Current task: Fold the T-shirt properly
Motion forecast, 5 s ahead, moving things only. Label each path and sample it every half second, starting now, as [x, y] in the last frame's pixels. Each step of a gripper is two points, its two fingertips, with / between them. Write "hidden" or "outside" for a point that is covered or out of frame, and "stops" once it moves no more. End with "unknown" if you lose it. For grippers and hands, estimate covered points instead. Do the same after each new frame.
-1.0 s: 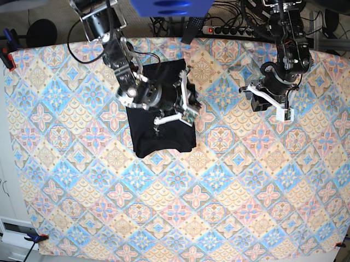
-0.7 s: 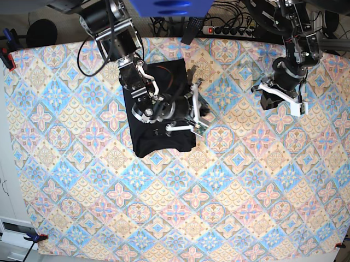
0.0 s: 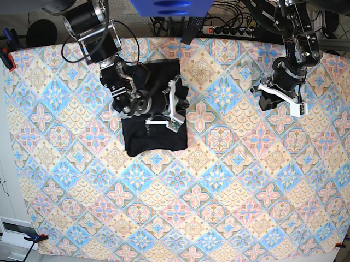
black folded T-shirt: [154, 108] [127, 109] [109, 111] [107, 111] [106, 113] [101, 114] [96, 116] [92, 117] stops
robot's left gripper: [262, 105]/[259, 105] [262, 105]/[259, 105] [262, 106]/[258, 107] [260, 107]/[256, 107] [257, 107]/[254, 108] [257, 107]/[253, 108] [257, 107]/[253, 108] [257, 107]/[253, 108] [260, 100]/[256, 100] [265, 72]/[263, 72] [268, 25]/[266, 25]
robot's right gripper: [177, 101]/[177, 102] [144, 108]/[144, 109] [129, 113]/[128, 113] [134, 93]/[134, 93] [135, 78]/[135, 79] [120, 82]/[120, 82] [112, 83]/[112, 84] [109, 84]/[108, 84] [107, 86]/[107, 87] [69, 69]/[68, 70] [52, 18]/[52, 18]

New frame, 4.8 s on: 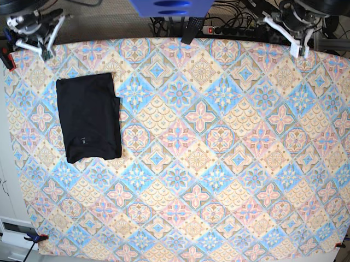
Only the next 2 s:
robot's left gripper: [269, 37]/[267, 37] [249, 2]/[248, 1] outside outside [214, 1]/[213, 0]
robot's right gripper: [51, 39]/[51, 39] outside outside outside outside

